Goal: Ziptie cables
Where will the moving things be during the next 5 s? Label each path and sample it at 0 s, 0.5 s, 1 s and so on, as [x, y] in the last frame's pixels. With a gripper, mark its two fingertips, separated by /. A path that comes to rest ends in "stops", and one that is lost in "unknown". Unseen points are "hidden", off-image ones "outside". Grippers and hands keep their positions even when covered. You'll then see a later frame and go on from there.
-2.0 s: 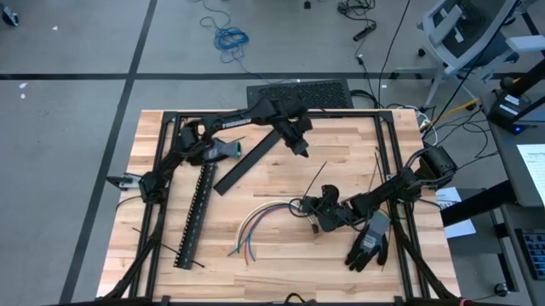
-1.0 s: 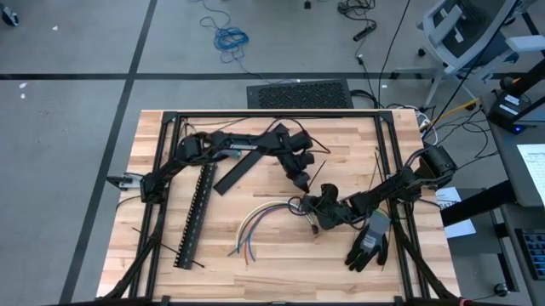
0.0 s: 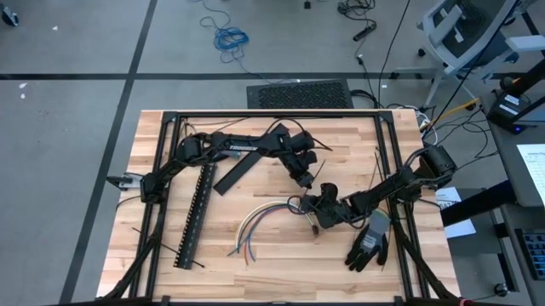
multicolored cable bundle: [265, 220] [264, 221] [264, 221] [264, 222] [264, 222] [264, 222] [264, 222] [264, 218] [271, 198] [285, 171] [288, 170]
black zip tie: [313, 181] [313, 184] [313, 186] [315, 191] [317, 192] [318, 192] [318, 192] [314, 194] [310, 191] [311, 179] [313, 178]
flat black duct cover: [251, 159] [251, 159] [251, 159] [251, 159] [251, 159] [251, 159] [251, 159] [251, 159] [256, 153] [266, 142] [267, 141]
robot's left gripper: [310, 187]/[310, 187] [315, 175]/[315, 175] [317, 166]/[317, 166] [325, 166]/[328, 167] [309, 98]/[314, 102] [250, 155]/[259, 162] [244, 165]/[254, 170] [237, 157]/[246, 163] [235, 164]/[243, 170] [234, 164]/[243, 171] [209, 186]/[220, 190]
robot's right gripper: [300, 200]/[300, 200] [299, 203]/[299, 203] [299, 204]/[299, 204] [297, 220]/[302, 218] [336, 207]/[344, 201] [322, 202]/[325, 191] [283, 198]/[283, 198] [263, 231]/[263, 231] [261, 178]/[261, 178] [284, 155]/[284, 155] [289, 140]/[289, 140]

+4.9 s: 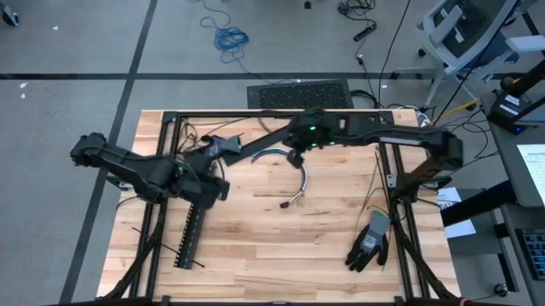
black slotted cable duct: [196, 216] [196, 216] [196, 216] [205, 213] [229, 204] [253, 195] [261, 210] [264, 229] stops
robot's left gripper: [212, 177]/[223, 181] [205, 190]/[216, 196] [204, 198]/[216, 201] [213, 204]/[221, 207] [227, 194]/[228, 194] [261, 194]/[261, 194] [269, 228]/[269, 228] [277, 237]/[277, 237] [274, 237]/[274, 239] [291, 199]/[292, 208] [284, 195]/[287, 203]
robot's right gripper: [283, 142]/[283, 142] [300, 142]/[300, 142] [302, 146]/[302, 146] [302, 146]/[302, 146] [318, 128]/[318, 128] [374, 116]/[374, 116] [379, 119]/[379, 119] stops

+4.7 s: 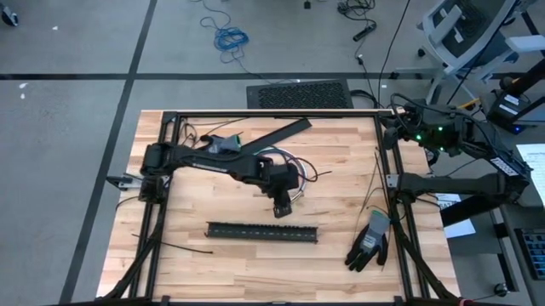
multicolored cable bundle: [288, 170] [284, 172] [279, 174] [275, 176] [268, 175] [266, 176] [269, 174] [272, 171] [275, 168] [277, 165] [276, 161]
black zip tie: [315, 178] [309, 183] [302, 188] [295, 192] [274, 182] [267, 177] [265, 174] [261, 163] [258, 153] [253, 143] [248, 138]
robot's left gripper: [287, 194]/[289, 203] [286, 198]/[289, 206] [283, 198]/[284, 199] [258, 194]/[258, 195] [246, 178]/[246, 179] [241, 171]/[240, 172] [244, 166]/[243, 167] [249, 157]/[248, 158] [238, 145]/[238, 146] [240, 141]/[240, 142] [235, 136]/[235, 137]
robot's right gripper: [378, 119]/[378, 119] [379, 118]/[379, 118] [379, 118]/[379, 118] [360, 137]/[360, 137] [310, 164]/[310, 163] [295, 175]/[293, 161] [285, 184]/[280, 171] [283, 193]/[276, 180] [291, 197]/[284, 189] [297, 211]/[287, 204] [300, 214]/[292, 208]

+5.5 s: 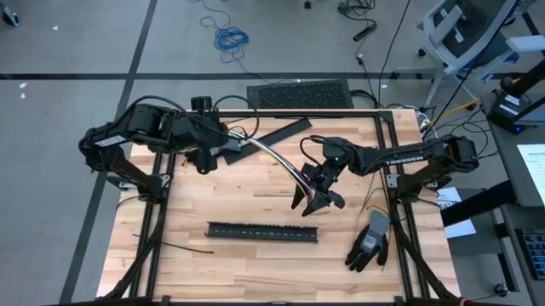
multicolored cable bundle: [274, 156] [272, 153] [270, 152] [270, 163] [268, 184] [264, 205] [262, 214] [261, 224] stops
black zip tie: [242, 133] [238, 131] [235, 128] [238, 146] [229, 199] [218, 231] [215, 241] [212, 250] [214, 249] stops
robot's left gripper: [225, 128]/[225, 129] [222, 128]/[222, 129] [217, 124]/[217, 125] [222, 146]/[222, 147] [219, 175]/[219, 176] [215, 200]/[215, 200] [212, 214]/[212, 215] [212, 217]/[212, 217] [214, 217]/[214, 218] [214, 219]/[214, 219] [215, 224]/[215, 225]
robot's right gripper: [302, 215]/[292, 208] [299, 206]/[294, 202] [298, 206]/[298, 206] [301, 211]/[301, 211] [301, 219]/[301, 219] [298, 233]/[298, 233] [298, 243]/[298, 243] [292, 242]/[292, 242] [293, 240]/[293, 240] [295, 232]/[295, 232] [299, 232]/[299, 232]

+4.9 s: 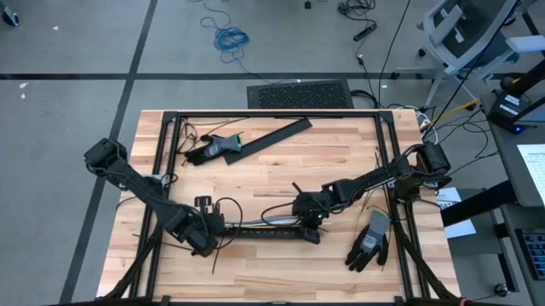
black zip tie: [218, 248] [217, 255] [221, 260] [222, 260] [220, 258] [223, 258] [218, 263] [219, 262] [224, 258] stops
robot's left gripper: [215, 223]/[215, 224] [214, 227]/[214, 227] [213, 230]/[213, 230] [213, 231]/[213, 231] [211, 230]/[211, 231] [211, 230]/[211, 232] [209, 232]/[209, 235] [208, 227]/[208, 238] [214, 222]/[212, 233] [212, 220]/[212, 231] [210, 208]/[211, 219]
robot's right gripper: [299, 232]/[299, 232] [299, 231]/[299, 231] [299, 226]/[299, 226] [300, 227]/[300, 227] [301, 229]/[301, 225] [307, 228]/[308, 218] [319, 221]/[319, 210] [320, 218]/[320, 207] [325, 217]/[324, 206] [329, 217]/[328, 206] [330, 215]/[330, 205]

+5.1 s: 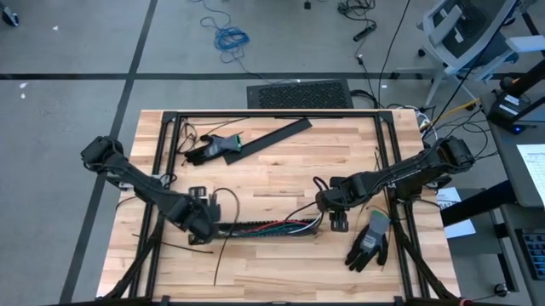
robot's left gripper: [207, 209]/[207, 220] [204, 208]/[205, 218] [221, 203]/[223, 213] [229, 197]/[231, 208] [229, 193]/[232, 203] [229, 193]/[232, 204] [230, 193]/[233, 203] [231, 193]/[234, 204] [231, 193]/[234, 204] [231, 166]/[235, 177] [240, 145]/[245, 154]
robot's right gripper: [331, 216]/[331, 206] [296, 207]/[296, 207] [287, 213]/[287, 213] [287, 218]/[287, 218] [288, 218]/[288, 218] [290, 226]/[290, 226] [286, 225]/[286, 225] [286, 223]/[286, 223] [289, 224]/[289, 224] [287, 185]/[287, 185] [295, 134]/[304, 126]

